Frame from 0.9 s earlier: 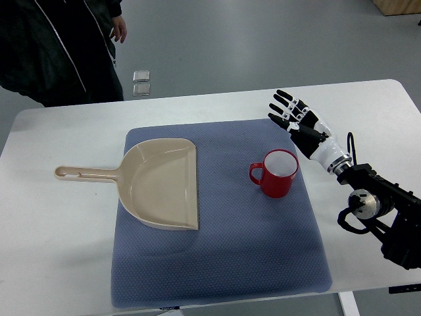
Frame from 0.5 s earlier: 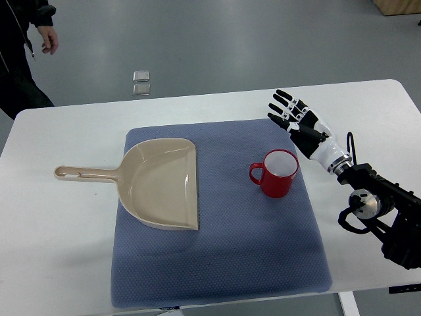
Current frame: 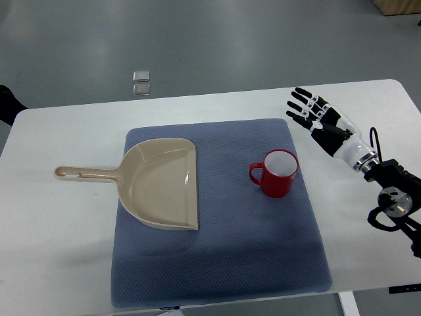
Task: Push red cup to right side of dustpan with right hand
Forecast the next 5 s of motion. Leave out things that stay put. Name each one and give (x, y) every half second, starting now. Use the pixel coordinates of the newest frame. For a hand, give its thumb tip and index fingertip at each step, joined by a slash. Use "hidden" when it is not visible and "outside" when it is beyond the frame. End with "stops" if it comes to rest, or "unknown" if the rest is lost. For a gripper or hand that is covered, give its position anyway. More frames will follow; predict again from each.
red cup: (277, 173) (277, 173) (277, 173) (277, 173) (265, 176) (258, 180) (237, 187) (222, 191) (212, 193) (214, 192) (217, 192)
black and white robot hand: (314, 125)/(296, 89) (334, 144)/(313, 107) (327, 165)/(306, 126) (289, 169)/(288, 135) (266, 169)/(267, 135) (254, 176)/(256, 144) (233, 180)/(236, 147) (216, 184)/(220, 150) (206, 186)/(209, 151) (207, 181)/(210, 147) (247, 150)/(241, 115)

